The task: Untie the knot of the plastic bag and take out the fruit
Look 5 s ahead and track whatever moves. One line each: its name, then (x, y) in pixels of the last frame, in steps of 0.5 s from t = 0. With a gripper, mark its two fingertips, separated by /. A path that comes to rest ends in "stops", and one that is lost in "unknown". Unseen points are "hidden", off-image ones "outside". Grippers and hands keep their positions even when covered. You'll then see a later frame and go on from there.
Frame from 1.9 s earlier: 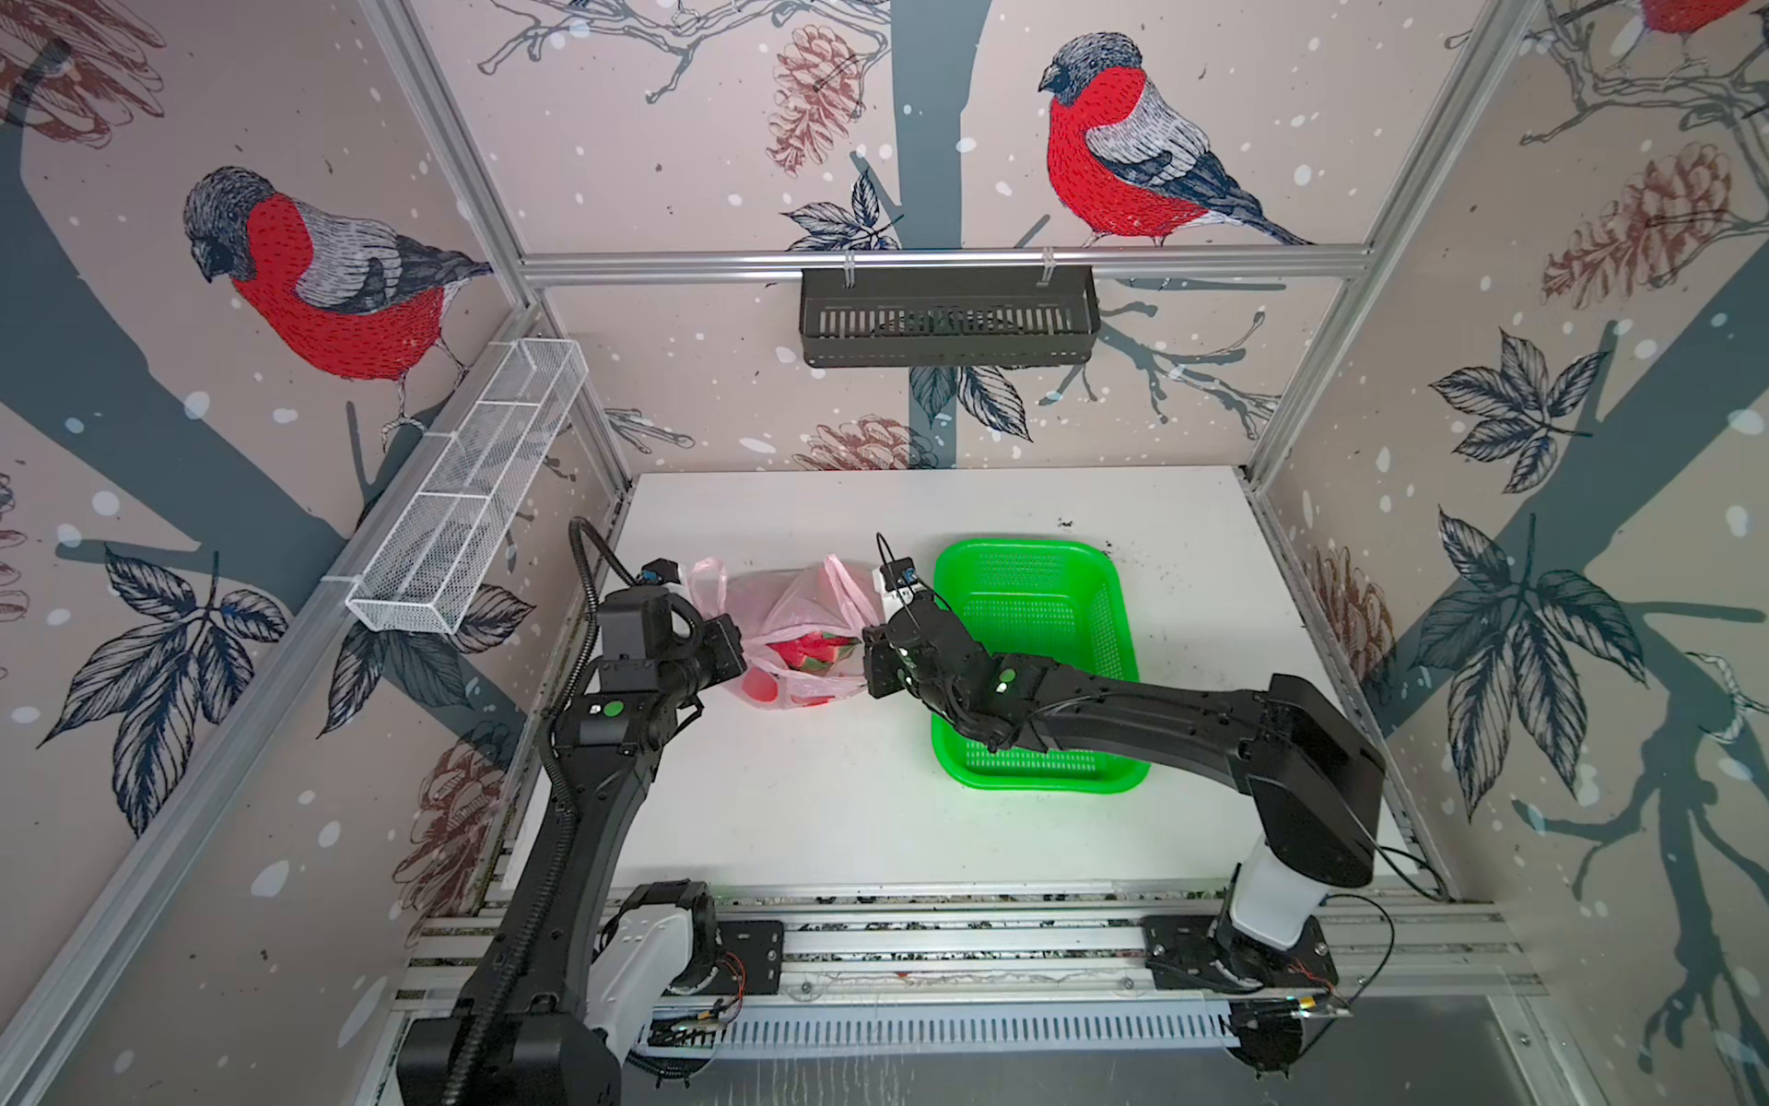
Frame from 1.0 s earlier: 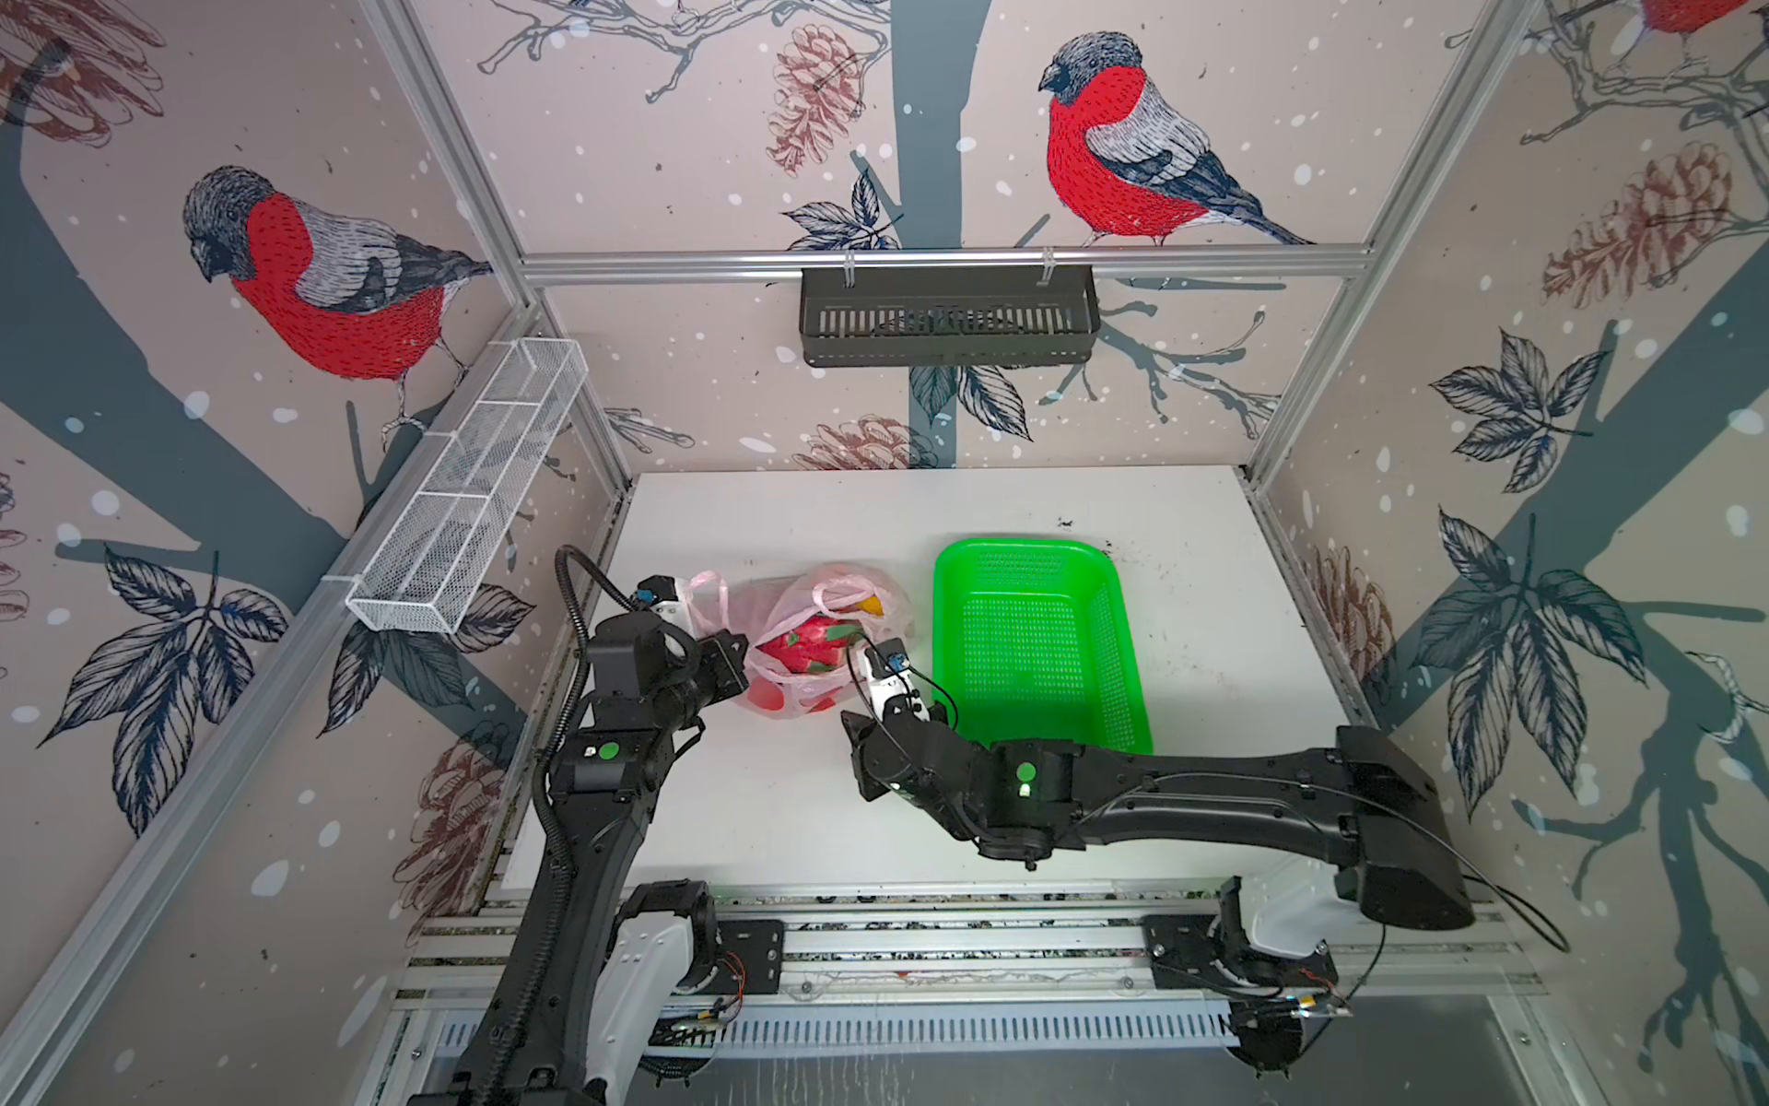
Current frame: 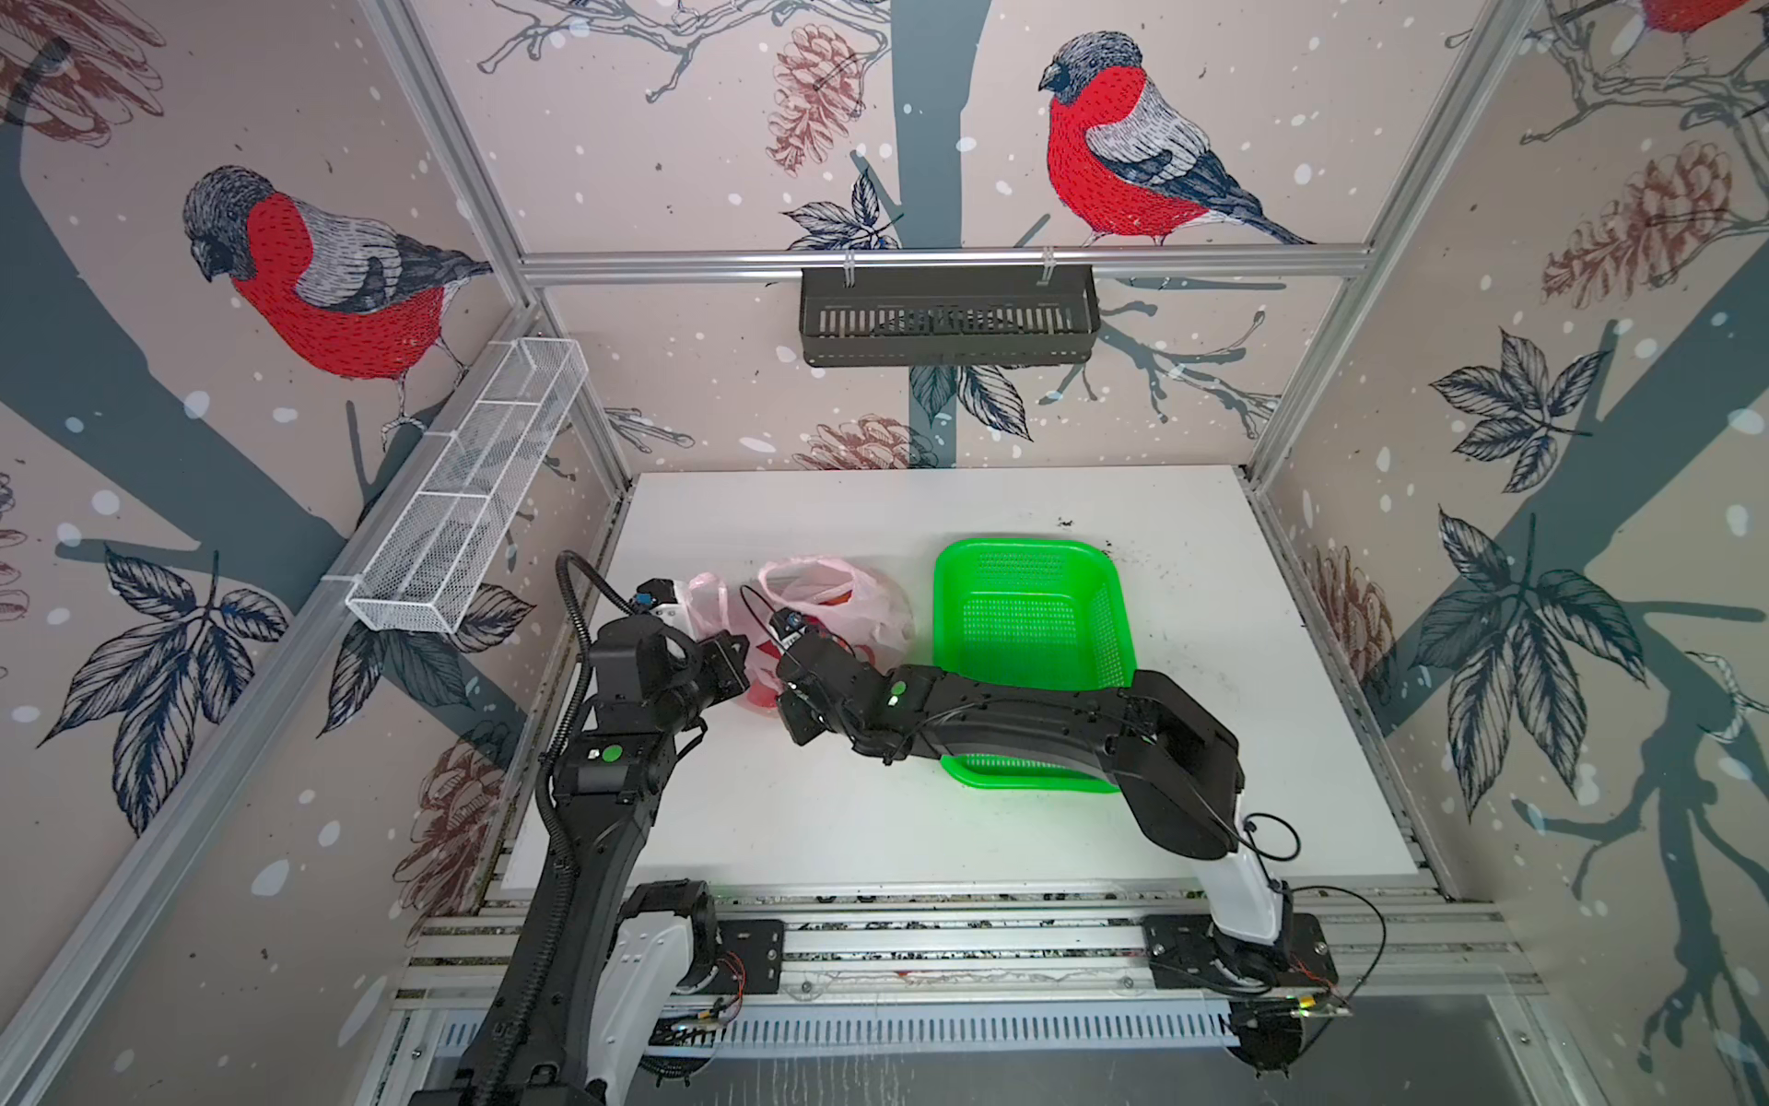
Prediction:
left gripper: (738, 636)/(746, 644) (744, 639)/(752, 647) (742, 649)/(750, 657) (740, 658)/(748, 667) (739, 667)/(747, 676) (741, 672)/(749, 680) (738, 671)/(746, 679) (735, 670)/(743, 678) (731, 667)/(740, 676) (726, 659)/(734, 667) (723, 651)/(731, 660)

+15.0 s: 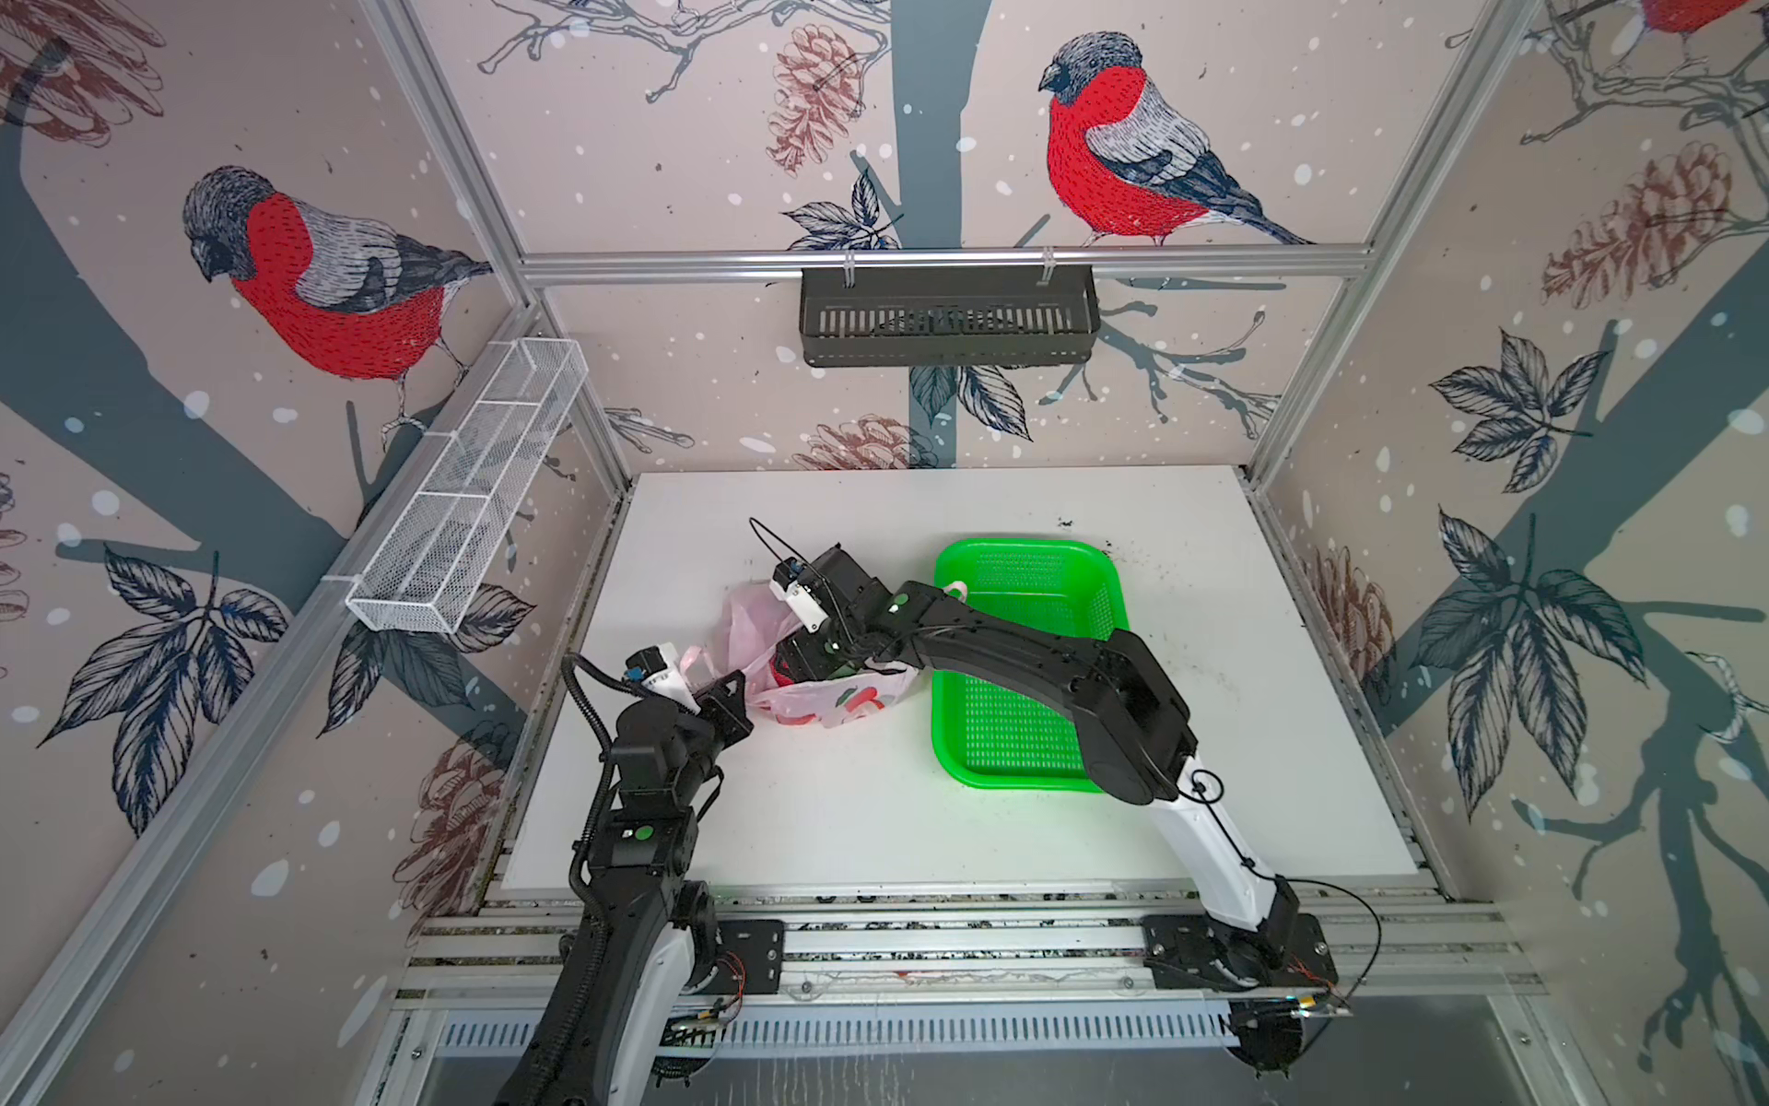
red dragon fruit: (804, 661) (802, 661) (799, 675) (802, 669) (799, 658) (794, 649) (789, 640) (788, 637) (788, 627) (774, 606) (763, 583)
left gripper: (738, 672)/(746, 680) (735, 661)/(744, 669) (733, 633)/(741, 641) (735, 622)/(744, 630) (735, 611)/(744, 619) (733, 618)/(741, 626) (737, 624)/(745, 632) (736, 609)/(744, 617) (739, 614)/(747, 623) (741, 629)/(749, 637) (741, 633)/(749, 641)
right gripper: (777, 666)/(793, 636) (782, 672)/(793, 639) (782, 694)/(796, 655) (788, 688)/(802, 650) (788, 677)/(802, 639) (783, 671)/(797, 630) (780, 660)/(794, 621) (780, 656)/(794, 618) (779, 646)/(794, 607) (763, 625)/(783, 588) (749, 600)/(774, 567)

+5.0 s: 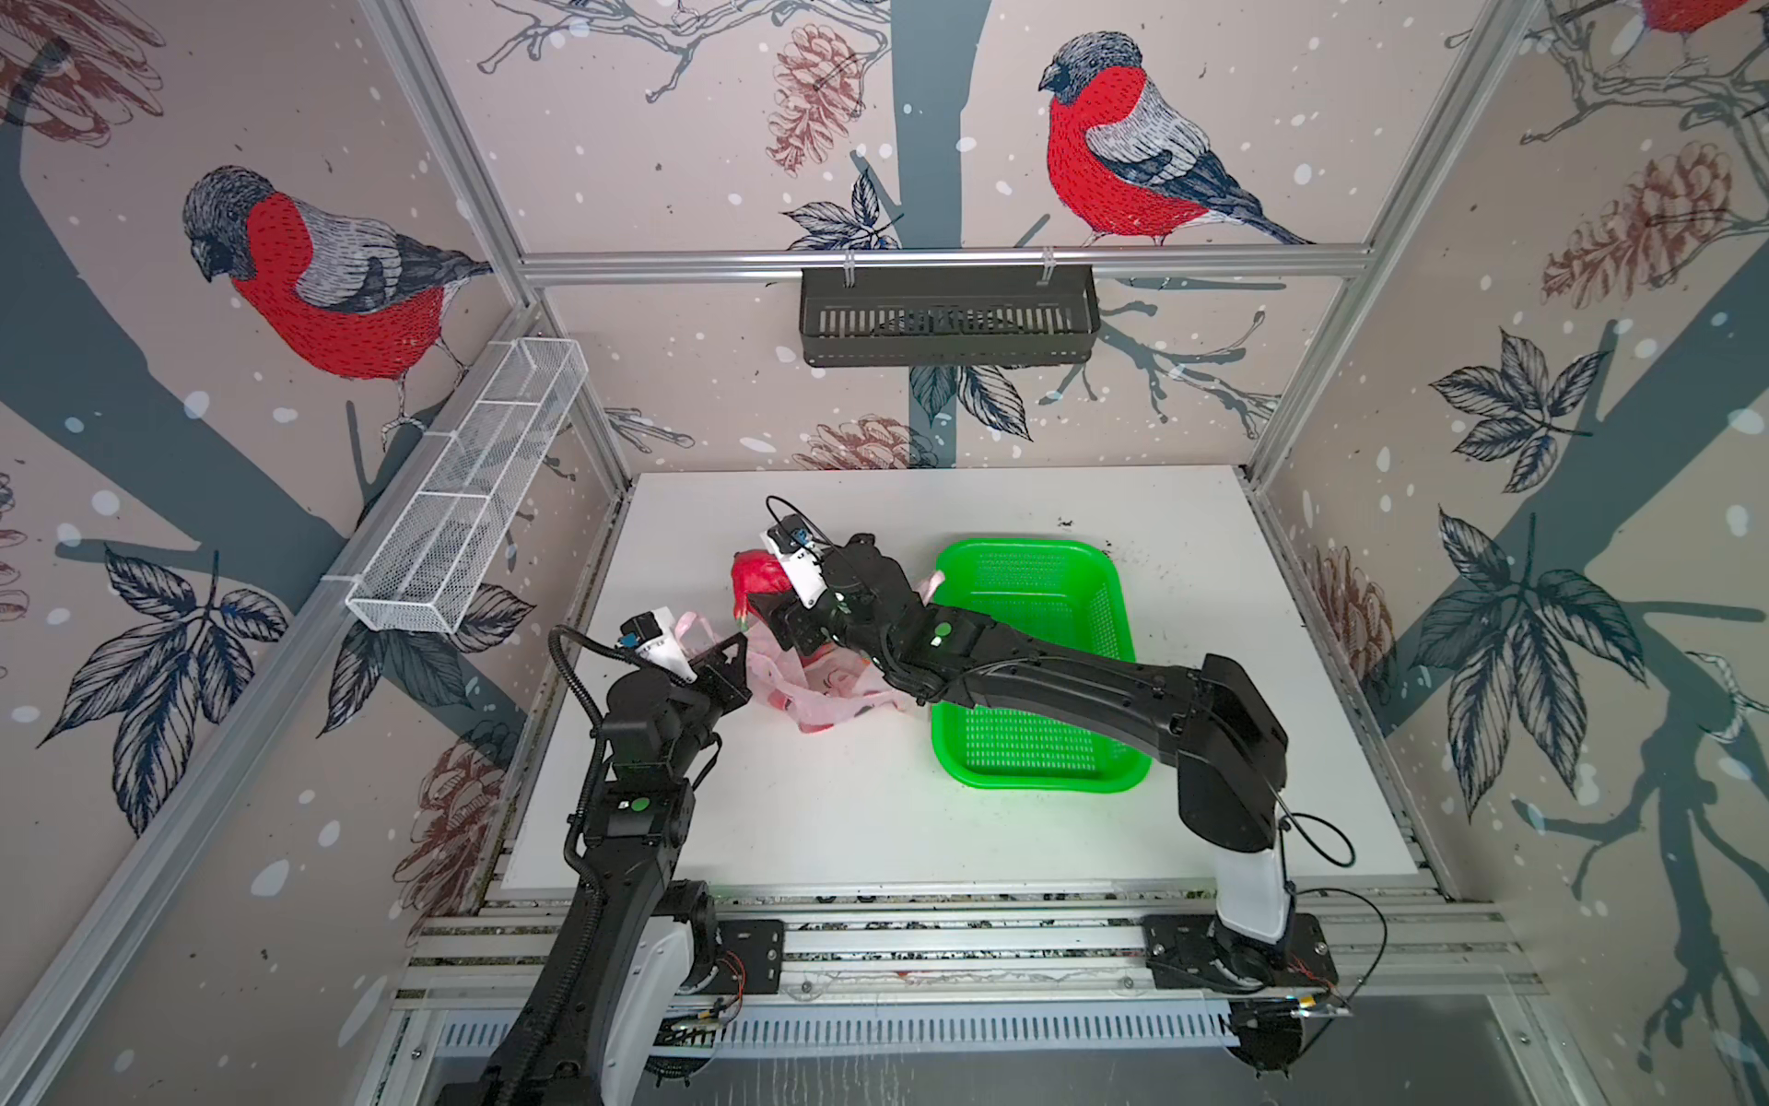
red dragon fruit: (763, 583) (738, 565) (726, 535) (776, 473) (864, 471) (992, 528) (1011, 581) (996, 607) (987, 614) stops
right gripper: (749, 600)/(774, 567) (724, 582)/(753, 549) (712, 552)/(745, 519) (760, 491)/(795, 458) (845, 487)/(882, 457) (968, 535)/(1006, 514) (988, 580)/(1024, 567) (976, 604)/(1009, 593) (965, 608)/(1001, 597) stops

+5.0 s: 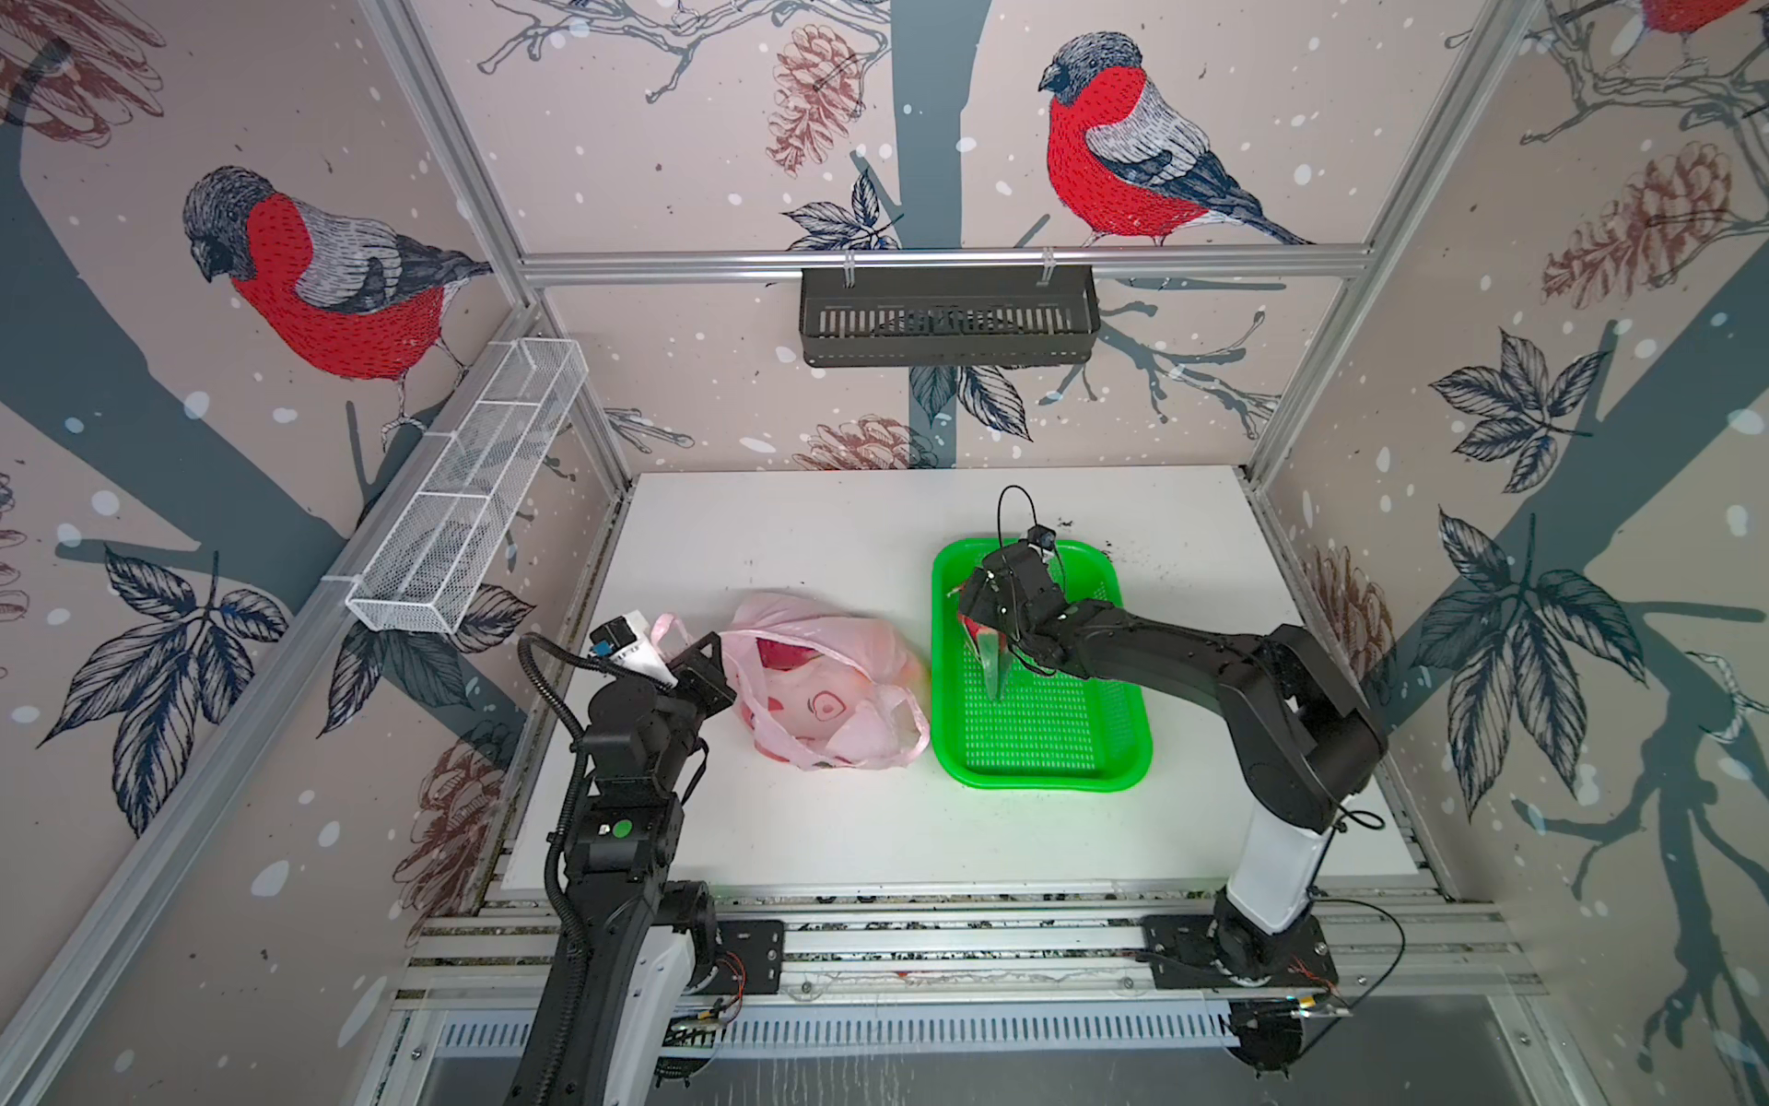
red dragon fruit: (987, 628) (990, 628) (1015, 618) stops
left gripper: (713, 633)/(721, 641) (716, 630)/(724, 639) (722, 632)/(730, 641) (721, 639)/(730, 647) (727, 653)/(735, 661) (730, 664)/(738, 672) (728, 675)/(736, 683) (729, 683)/(737, 691) stops
right gripper: (956, 606)/(1003, 594) (962, 594)/(1006, 583) (863, 596)/(896, 587) (777, 647)/(802, 636) (777, 711)/(802, 691) (796, 735)/(821, 716) (783, 696)/(808, 679) (774, 670)/(800, 657) (768, 655)/(795, 647) (775, 647)/(800, 648) (782, 639)/(805, 649)

